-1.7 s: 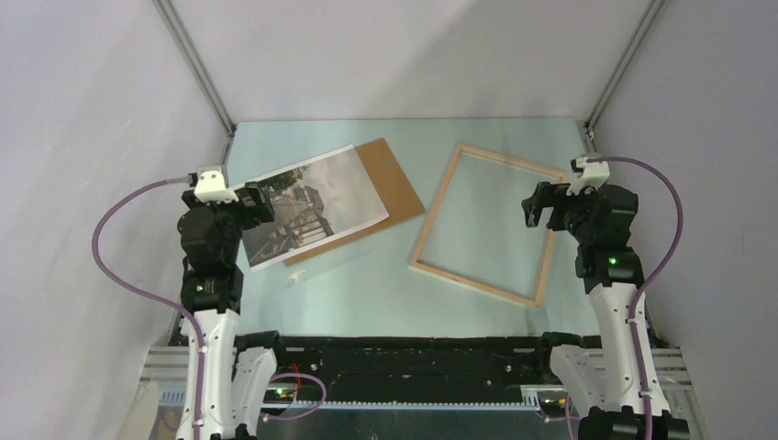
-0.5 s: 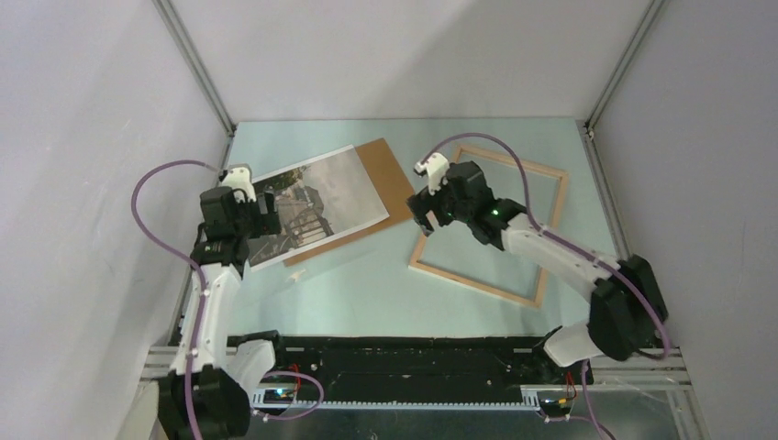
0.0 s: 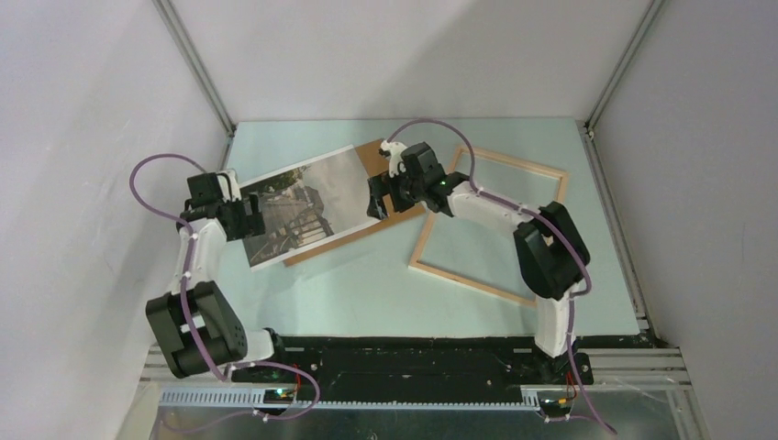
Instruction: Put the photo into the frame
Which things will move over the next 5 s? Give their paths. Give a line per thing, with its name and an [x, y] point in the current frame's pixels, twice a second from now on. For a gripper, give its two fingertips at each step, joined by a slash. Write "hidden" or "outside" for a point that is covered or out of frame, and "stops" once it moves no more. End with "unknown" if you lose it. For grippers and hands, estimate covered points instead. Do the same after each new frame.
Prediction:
clear plastic sheet: [311, 221] [311, 221] [311, 221] [311, 221] [311, 221] [316, 221] [327, 220] [337, 219] stops
robot's left gripper: [227, 237]/[261, 230] [209, 258]/[244, 252] [210, 283]/[244, 278] [217, 286]/[249, 280] [218, 287]/[250, 277] [226, 284]/[257, 276] [261, 270]/[291, 267] [290, 262]/[315, 262] [279, 219]/[306, 222] [271, 169]/[299, 167] [284, 178]/[310, 175]
robot's right gripper: [369, 213]/[392, 201] [360, 243]/[382, 231] [362, 248]/[383, 236] [362, 248]/[383, 236] [363, 248]/[384, 237] [363, 249]/[384, 239] [371, 243]/[392, 233] [375, 257]/[394, 245] [381, 248]/[401, 239] [381, 236]/[402, 232] [379, 235]/[400, 232]

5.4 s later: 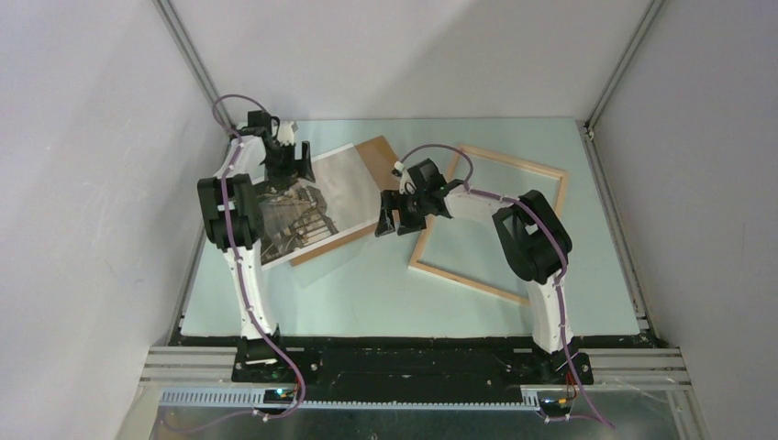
clear plastic sheet: [337, 219] [338, 222] [339, 233] [340, 241] [341, 248] [345, 251] [351, 250] [360, 242] [374, 219] [390, 196] [396, 189]
robot's left gripper: [289, 183]/[315, 180] [291, 189]/[317, 188] [294, 202]/[320, 202] [294, 218]/[320, 219] [295, 228]/[321, 229] [297, 229]/[322, 229] [313, 229]/[336, 229] [316, 228]/[339, 228] [312, 207]/[336, 210] [321, 173]/[342, 178] [345, 176]/[357, 185]
robot's right gripper: [377, 235]/[397, 234] [379, 234]/[399, 237] [390, 234]/[411, 238] [393, 231]/[414, 237] [389, 221]/[405, 233] [394, 215]/[406, 229] [392, 218]/[401, 228] [406, 223]/[406, 223] [419, 198]/[419, 198] [434, 182]/[434, 182] [441, 177]/[441, 177]

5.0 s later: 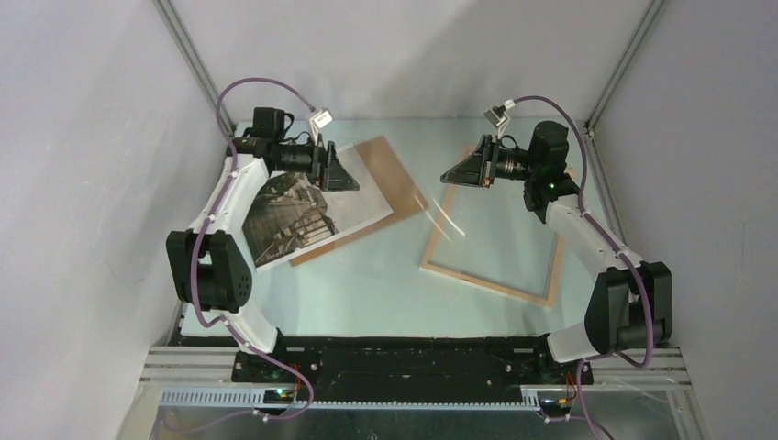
photo print: [309, 204] [309, 204] [309, 204] [309, 204] [309, 204] [309, 204] [309, 204] [306, 204] [302, 204] [289, 202] [280, 201]
brown backing board: [342, 198] [342, 198] [342, 198] [342, 198] [342, 198] [342, 198] [342, 198] [339, 198] [335, 198] [320, 197] [309, 198]
wooden picture frame: [502, 222] [502, 222] [502, 222] [502, 222] [502, 222] [502, 222] [502, 222] [496, 220] [485, 216] [466, 212] [455, 216]
clear plastic sheet: [396, 188] [397, 187] [399, 185] [398, 183] [395, 176] [372, 160] [341, 155] [332, 159] stops
robot's left gripper: [348, 177]/[359, 186] [358, 183]/[363, 191] [360, 186]/[363, 190] [361, 190]/[362, 191] [363, 193]/[363, 193] [342, 185]/[342, 185] [308, 173]/[308, 173] [304, 167]/[304, 167] [302, 165]/[302, 165] [302, 167]/[302, 167] [308, 169]/[308, 169]
robot's right gripper: [441, 177]/[441, 177] [445, 174]/[445, 174] [449, 174]/[449, 174] [451, 178]/[451, 178] [450, 182]/[455, 182] [461, 183]/[479, 185] [443, 204]/[464, 207] [433, 211]/[446, 212] [422, 209]/[429, 209] [404, 216]/[409, 216] [393, 228]/[398, 228]

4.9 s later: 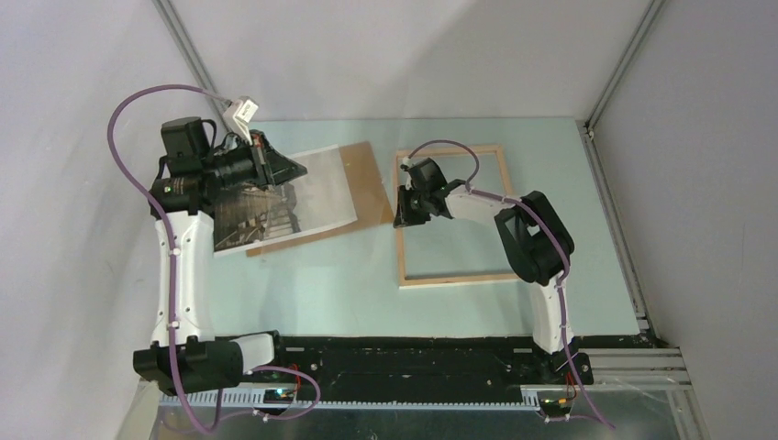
clear plastic sheet: [334, 162] [341, 156] [361, 145] [391, 164] [404, 179] [417, 193] [435, 205] [451, 214] [456, 220] stops
robot's left gripper: [307, 169]/[307, 169] [312, 163]/[312, 163] [339, 148]/[339, 148] [359, 138]/[359, 138] [367, 141]/[367, 141] [384, 148]/[384, 148] [406, 167]/[406, 167] [425, 162]/[425, 162] [437, 177]/[437, 177] stops
robot's right gripper: [395, 226]/[400, 225] [402, 218]/[418, 218] [481, 181]/[501, 186] [512, 200]/[530, 204] [513, 219]/[519, 220] [513, 231]/[518, 232] [517, 232]/[531, 239] [536, 224]/[550, 234] stops

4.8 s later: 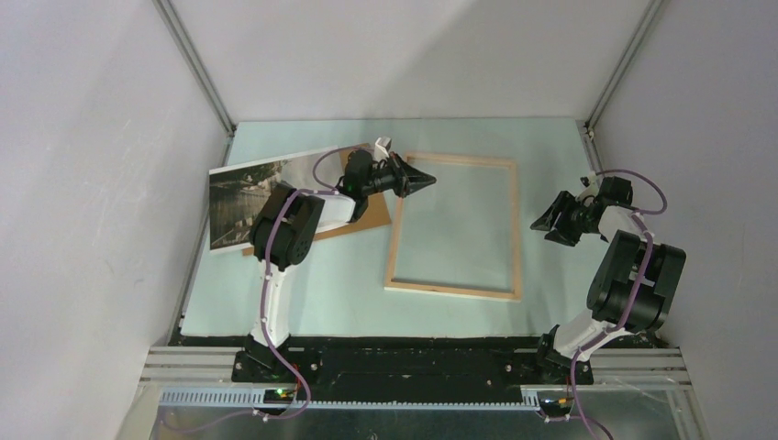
robot's left gripper: [436, 179]/[436, 179] [434, 185]/[434, 185] [434, 187]/[434, 187] [433, 189]/[433, 189] [430, 190]/[430, 190] [427, 196]/[427, 196] stops
robot's right gripper: [533, 226]/[545, 235] [533, 227]/[545, 236] [532, 228]/[544, 237] [531, 228]/[543, 237] [531, 228]/[543, 237] [531, 229]/[542, 238] [530, 230]/[541, 239] [526, 232]/[537, 241] [517, 234]/[528, 242] [511, 236]/[521, 243] [509, 236]/[520, 243]

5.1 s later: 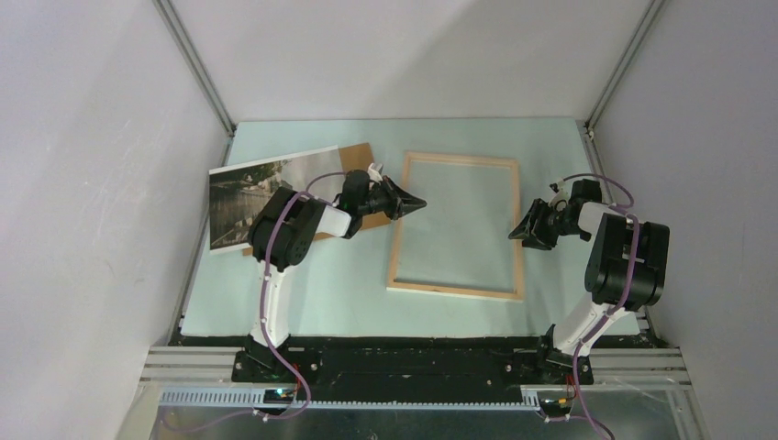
wooden picture frame: [457, 225] [457, 225] [458, 225] [459, 225] [459, 225] [459, 225] [459, 225] [459, 225] [458, 226] [452, 232] [445, 237]
clear plastic sheet: [457, 225] [457, 225] [458, 225] [459, 225] [459, 225] [459, 225] [459, 225] [459, 225] [458, 226] [452, 232] [445, 237]
robot's left gripper: [427, 203]/[427, 203] [427, 208]/[427, 208] [427, 209]/[427, 209] [427, 210]/[427, 210] [428, 213]/[428, 213] [428, 215]/[428, 215] [428, 215]/[428, 215] [427, 216]/[427, 216] [427, 216]/[427, 216] [420, 222]/[420, 222] [410, 230]/[410, 230]
robot's right gripper: [510, 236]/[520, 243] [510, 236]/[520, 243] [510, 236]/[520, 243] [510, 236]/[520, 243] [519, 227]/[531, 234] [519, 208]/[532, 215] [513, 209]/[522, 213] [516, 210]/[521, 213] [515, 211]/[520, 213] [508, 214]/[512, 215] [497, 220]/[502, 221]

